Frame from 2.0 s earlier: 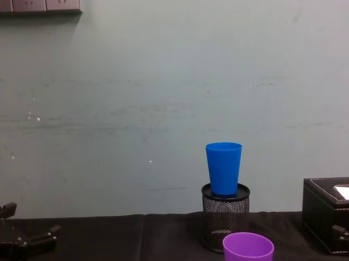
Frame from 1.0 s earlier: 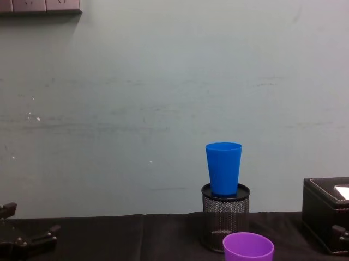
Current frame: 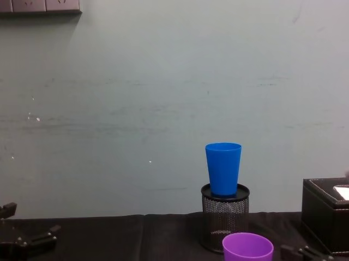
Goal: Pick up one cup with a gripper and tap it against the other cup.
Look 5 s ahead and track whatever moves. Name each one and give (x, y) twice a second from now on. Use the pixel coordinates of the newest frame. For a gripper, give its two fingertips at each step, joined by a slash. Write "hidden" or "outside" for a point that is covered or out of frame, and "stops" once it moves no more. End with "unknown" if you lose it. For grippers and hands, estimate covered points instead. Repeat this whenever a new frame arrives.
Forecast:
purple cup: (247, 260) (244, 260) (241, 260) (242, 260) (247, 240) (256, 207) stops
right gripper: (251, 260)/(284, 251) (226, 260)/(262, 244) (217, 259)/(253, 242) (215, 253)/(249, 237) (221, 227)/(255, 213) (228, 192)/(262, 183) (230, 190)/(264, 181) stops

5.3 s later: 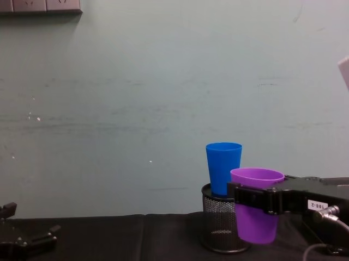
purple cup: (257, 204) (257, 204) (257, 204) (257, 204) (257, 204) (257, 204) (257, 204) (257, 204) (257, 204) (251, 193) (240, 186)
right gripper: (230, 189)/(263, 181) (230, 189)/(263, 181) (230, 189)/(263, 181) (230, 189)/(263, 181) (230, 189)/(263, 181) (230, 189)/(263, 181) (230, 189)/(263, 181) (230, 189)/(263, 181) (230, 189)/(263, 181) (224, 179)/(254, 172) (216, 171)/(241, 166)

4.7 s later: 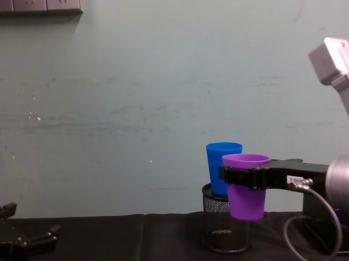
purple cup: (246, 186) (236, 185) (234, 182) stops
right gripper: (221, 172)/(248, 166) (213, 171)/(236, 166) (210, 168)/(231, 163) stops

